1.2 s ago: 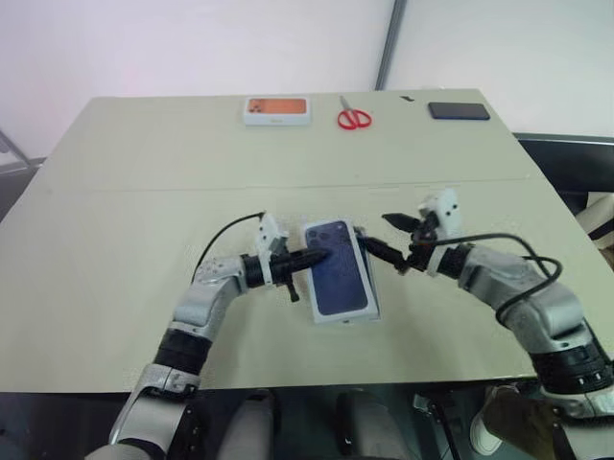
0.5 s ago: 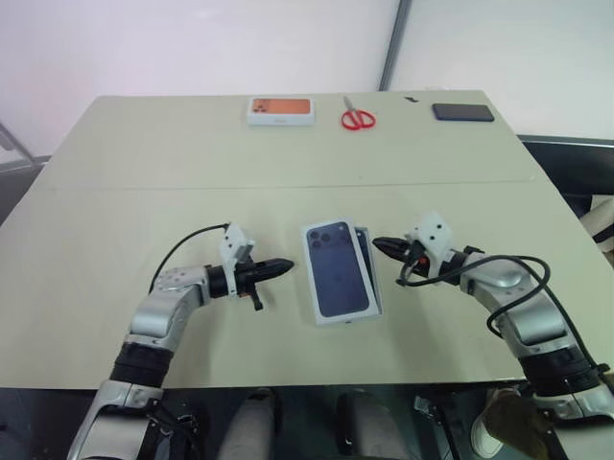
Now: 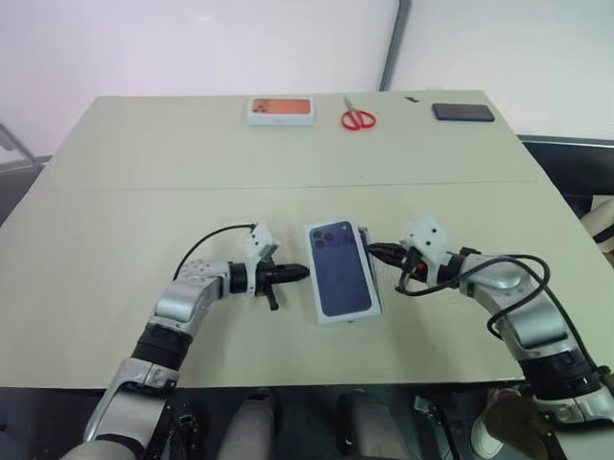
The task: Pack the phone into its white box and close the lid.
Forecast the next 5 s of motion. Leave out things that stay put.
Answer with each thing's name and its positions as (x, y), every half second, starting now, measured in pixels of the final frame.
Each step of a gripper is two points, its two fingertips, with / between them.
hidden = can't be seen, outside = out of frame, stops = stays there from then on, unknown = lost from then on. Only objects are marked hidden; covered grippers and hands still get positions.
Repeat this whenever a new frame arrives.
white box lid with blue phone picture: (342, 271) (342, 264) (351, 264) (353, 265) (352, 265) (350, 267) (347, 270) (348, 270) (352, 269) stops
left gripper: (310, 271)/(309, 273) (315, 251)/(313, 254) (319, 251)/(318, 254) (315, 245)/(314, 248) (309, 238)/(308, 240) (317, 231)/(316, 234) (329, 247)/(327, 250) (307, 247)/(293, 230) (314, 258)/(303, 247) (325, 266)/(323, 268) (323, 254)/(321, 256)
right gripper: (367, 247)/(368, 249) (372, 252)/(373, 255) (377, 250)/(378, 253) (380, 245)/(380, 248) (381, 238)/(382, 241) (373, 238)/(374, 240) (354, 264)/(355, 265) (377, 234)/(365, 260) (383, 244)/(374, 264) (382, 263)/(383, 265) (381, 268)/(382, 271)

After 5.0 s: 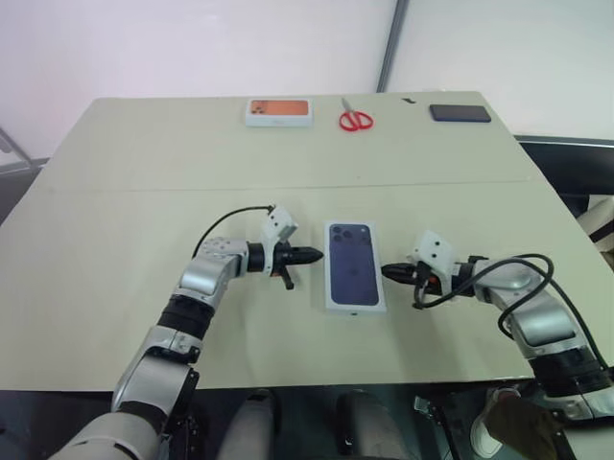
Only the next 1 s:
left gripper: (323, 254)/(321, 256) (296, 241)/(293, 234) (238, 257)/(217, 231)
right gripper: (381, 268)/(382, 271) (387, 241)/(382, 251) (415, 222)/(397, 256)

